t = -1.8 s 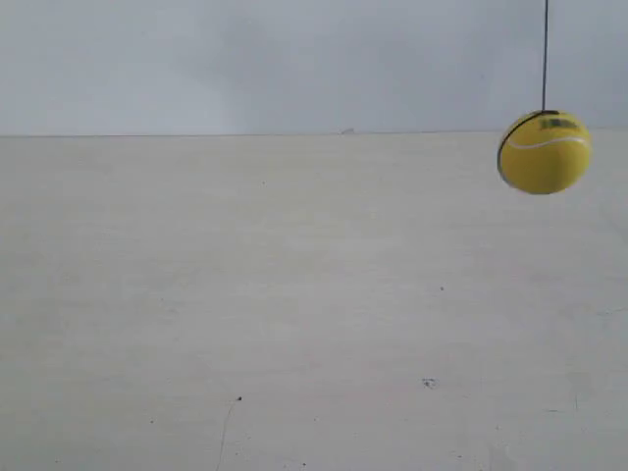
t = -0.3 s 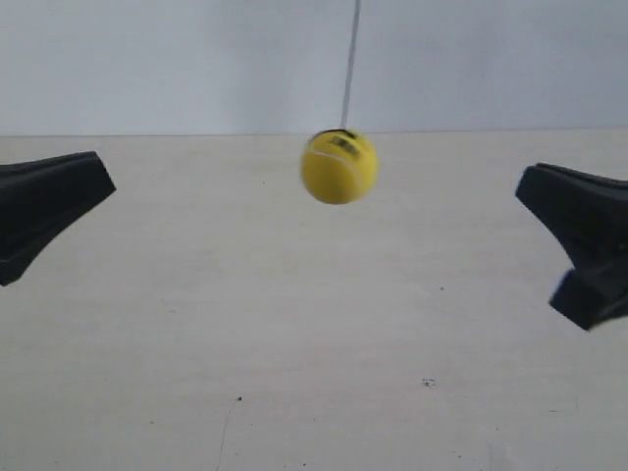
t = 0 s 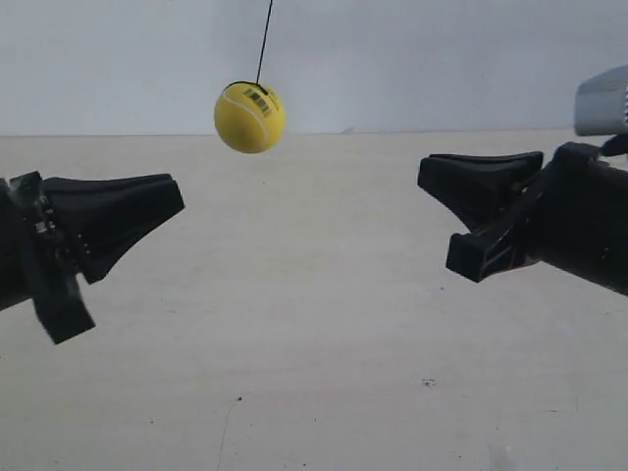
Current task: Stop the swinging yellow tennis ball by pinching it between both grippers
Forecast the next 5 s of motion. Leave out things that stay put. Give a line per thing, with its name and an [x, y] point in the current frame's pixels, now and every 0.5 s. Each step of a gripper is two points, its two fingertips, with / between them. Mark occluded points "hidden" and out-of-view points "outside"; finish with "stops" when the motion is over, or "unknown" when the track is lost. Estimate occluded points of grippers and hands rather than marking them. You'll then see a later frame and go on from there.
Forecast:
yellow tennis ball: [250, 117] [490, 144] [326, 130] [339, 160] [352, 190] [354, 198] [354, 200] [356, 205] [357, 209] [366, 197] [395, 170]
robot's left gripper: [171, 188]/[173, 191] [221, 167]/[223, 170] [248, 149]/[251, 152] [320, 176]/[323, 179] [320, 180]/[323, 184] [320, 180]/[323, 183] [320, 180]/[323, 183] [319, 181]/[322, 185] [321, 185]/[324, 188] [320, 187]/[323, 191] [316, 186]/[319, 190]
robot's right gripper: [425, 168]/[425, 168] [408, 145]/[408, 145] [416, 158]/[416, 158] [396, 173]/[396, 173] [393, 174]/[393, 174] [392, 175]/[392, 175] [392, 175]/[392, 175] [392, 175]/[392, 175] [392, 175]/[392, 175] [394, 176]/[394, 176] [404, 174]/[404, 174]

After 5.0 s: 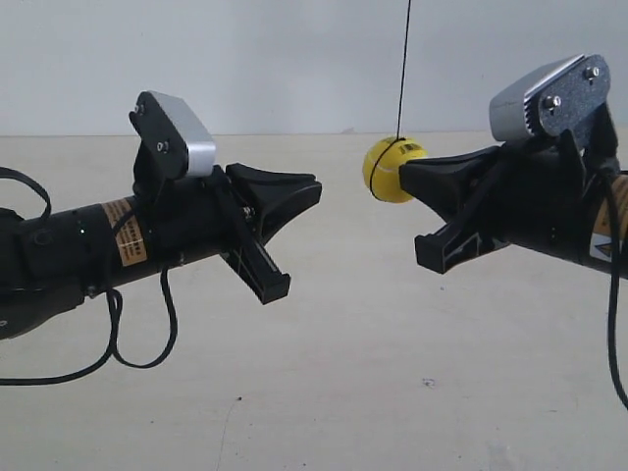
yellow tennis ball: [395, 170] [376, 204] [373, 213] [373, 214] [373, 218] [372, 218] [381, 205] [379, 214] [379, 221] [385, 224] [388, 226]
robot's left gripper: [316, 186]/[319, 190] [328, 172]/[331, 175] [335, 195]/[337, 199] [335, 195]/[338, 199] [336, 196]/[338, 199] [332, 198]/[335, 201] [294, 150]/[297, 153] [201, 85]/[206, 89] [41, 98]/[45, 104] outside outside
robot's right gripper: [404, 174]/[404, 174] [410, 178]/[410, 178] [403, 181]/[403, 181] [402, 182]/[402, 182] [401, 183]/[401, 183] [404, 184]/[404, 184] [463, 149]/[463, 149] [527, 134]/[527, 134] outside outside outside

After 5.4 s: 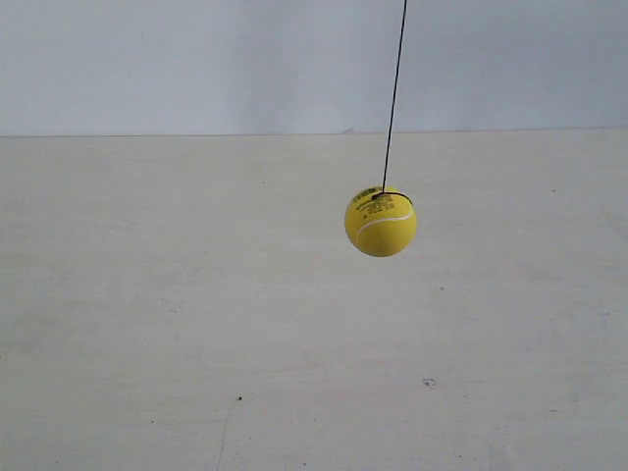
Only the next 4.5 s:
yellow tennis ball: [381, 222] [384, 230] [383, 227] [386, 232] [384, 236] [386, 240] [388, 241] [387, 240] [386, 245] [385, 245]

